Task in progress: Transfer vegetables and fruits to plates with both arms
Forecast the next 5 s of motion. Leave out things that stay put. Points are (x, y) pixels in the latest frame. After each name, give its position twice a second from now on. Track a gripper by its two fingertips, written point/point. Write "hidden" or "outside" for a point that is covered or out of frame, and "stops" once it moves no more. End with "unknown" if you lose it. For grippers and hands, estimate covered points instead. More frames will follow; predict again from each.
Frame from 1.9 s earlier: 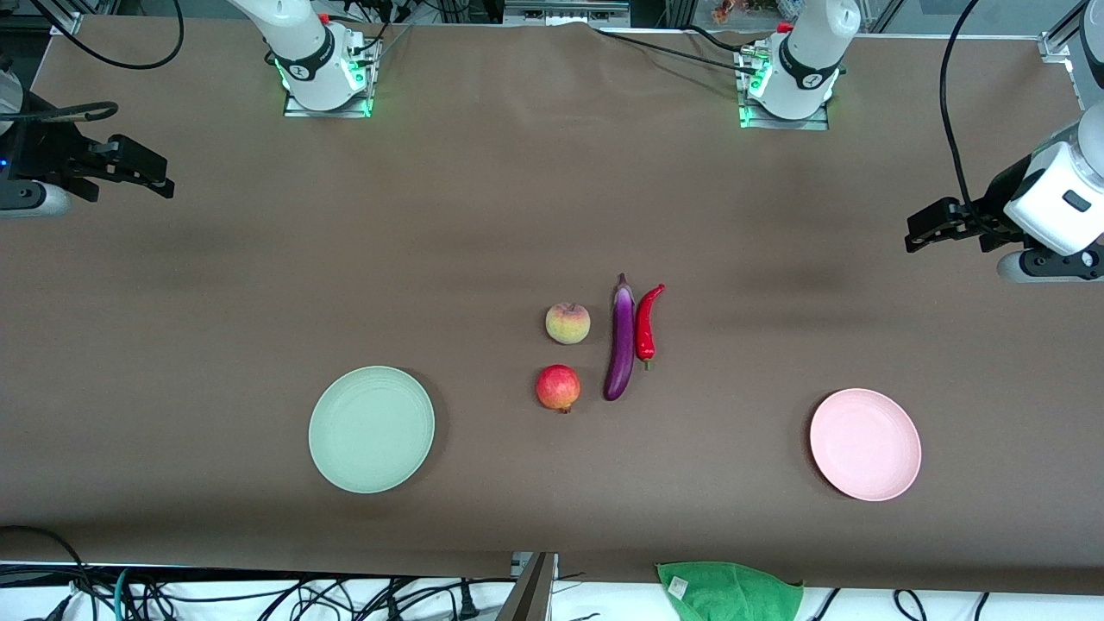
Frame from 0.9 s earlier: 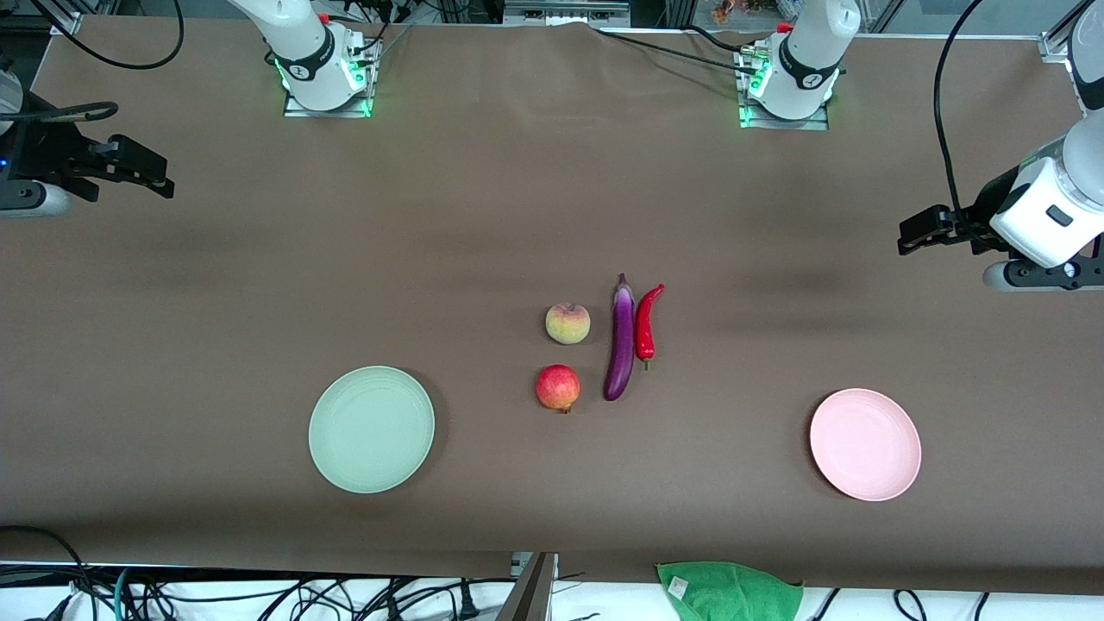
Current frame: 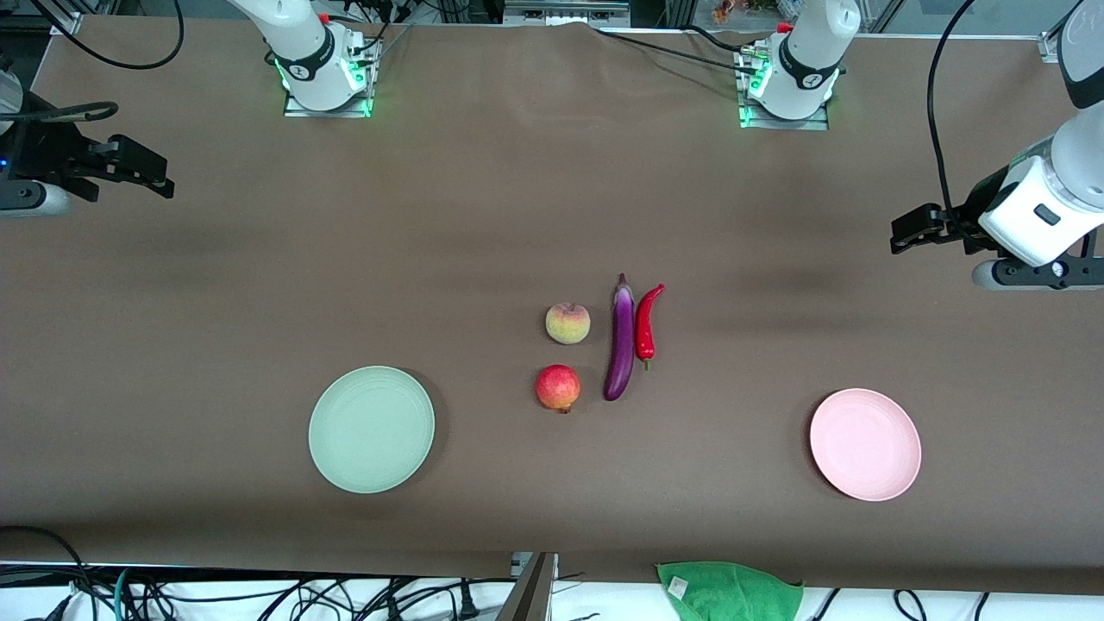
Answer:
robot's left gripper: (893, 247)/(960, 247) (863, 257)/(927, 259) (803, 295)/(862, 297) (713, 320)/(769, 324) (664, 330)/(714, 336) (641, 336)/(688, 343) (640, 345)/(686, 351) (640, 344)/(685, 351) (638, 344)/(682, 349) (637, 340)/(681, 343) (646, 334)/(689, 333)

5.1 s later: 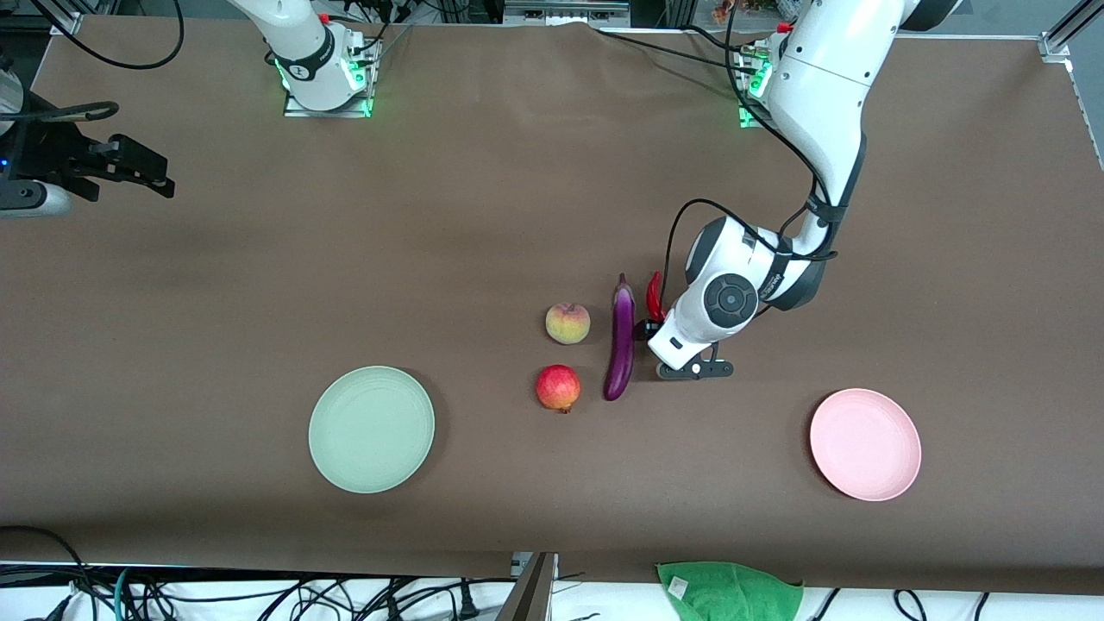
red chili pepper: (656, 310) (670, 311) (681, 314) (748, 337) (808, 363) (840, 399) (848, 426) (852, 430) (845, 430) stops
robot's left gripper: (647, 334)/(689, 333) (657, 333)/(673, 333) (663, 337)/(680, 337) (725, 369)/(743, 369) (798, 392)/(816, 393) (831, 426)/(850, 428) (831, 448)/(849, 451) (841, 453)/(859, 457) (829, 455)/(868, 461) (816, 451)/(866, 459) (792, 437)/(840, 442)
robot's right gripper: (99, 194)/(169, 191) (100, 194)/(169, 191) (100, 194)/(169, 191) (100, 194)/(169, 191) (113, 196)/(182, 191) (235, 228)/(298, 213) (388, 301)/(439, 279) (439, 308)/(489, 292) (512, 313)/(560, 313) (545, 300)/(589, 306) (544, 310)/(588, 316)

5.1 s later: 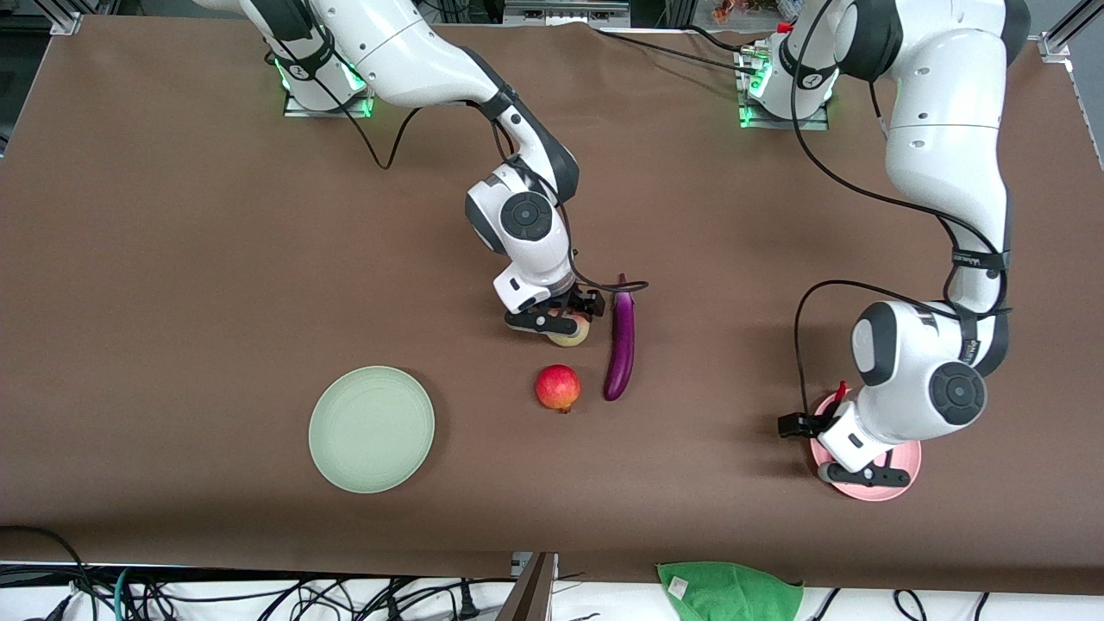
yellow-pink peach: (568, 326) (564, 331) (561, 333) (548, 339) (534, 345) (486, 360) (423, 381) (386, 390) (380, 386) stops
purple eggplant: (621, 338) (621, 338) (621, 338) (621, 338) (621, 338) (621, 338) (621, 338) (622, 340) (654, 356) (774, 404) (838, 430)
robot's left gripper: (782, 432)/(829, 437) (742, 414)/(788, 417) (723, 409)/(768, 410) (717, 406)/(762, 407) (688, 393)/(732, 394) (615, 359)/(660, 363) (599, 336)/(644, 345) (600, 336)/(632, 343) (629, 351)/(648, 354) (769, 405)/(787, 412) (828, 427)/(848, 436)
robot's right gripper: (544, 312)/(587, 319) (543, 320)/(586, 327) (540, 330)/(583, 337) (540, 336)/(580, 341) (522, 340)/(565, 347) (417, 373)/(463, 372) (340, 395)/(386, 385) (347, 389)/(395, 377) (395, 376)/(445, 369) (486, 382)/(533, 382) (538, 387)/(583, 384)

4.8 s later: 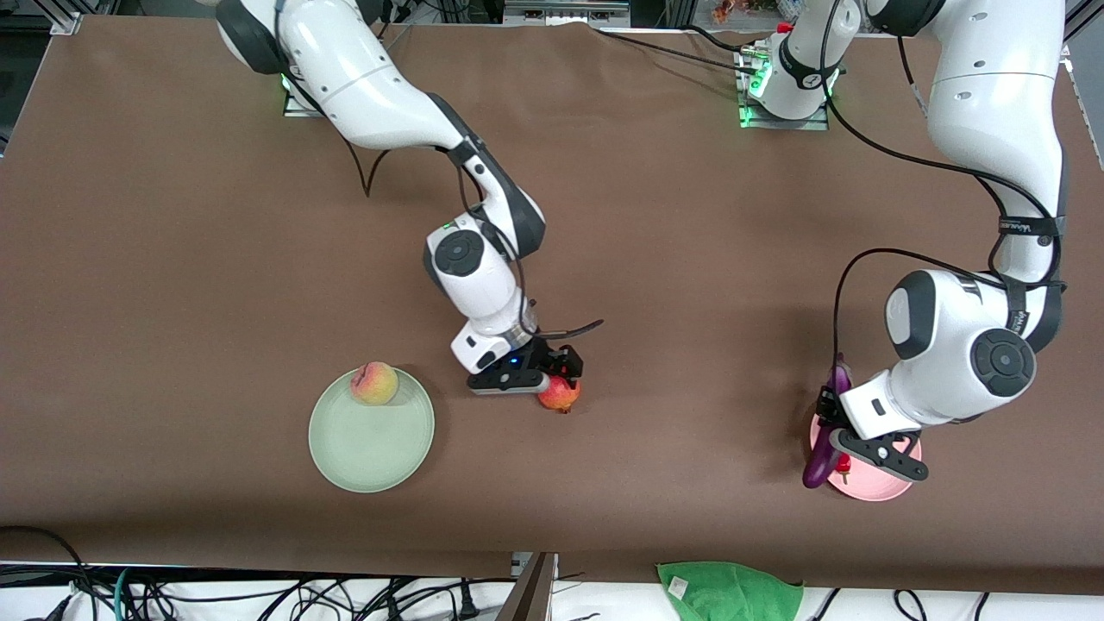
purple eggplant: (830, 424) (854, 441) (869, 454) (873, 460) (873, 461) (863, 464) (878, 469) (871, 465) stops
red pomegranate: (557, 388) (562, 392) (561, 393) (518, 399) (411, 414) (382, 411) (375, 460) (356, 465) stops
robot's left gripper: (820, 421)/(839, 430) (845, 440)/(864, 449) (865, 455)/(885, 463) (859, 458)/(878, 464) (862, 458)/(881, 464) (853, 453)/(884, 465) (855, 449)/(904, 469) (855, 435)/(904, 453) (867, 404)/(920, 419) (894, 334)/(958, 343) (930, 257)/(1002, 263)
robot's right gripper: (526, 388)/(572, 386) (539, 390)/(583, 387) (543, 394)/(582, 390) (508, 399)/(550, 397) (378, 424)/(421, 411) (357, 425)/(397, 405) (345, 417)/(390, 395) (333, 414)/(379, 391) (260, 338)/(315, 315) (149, 216)/(216, 201) (132, 212)/(199, 199)

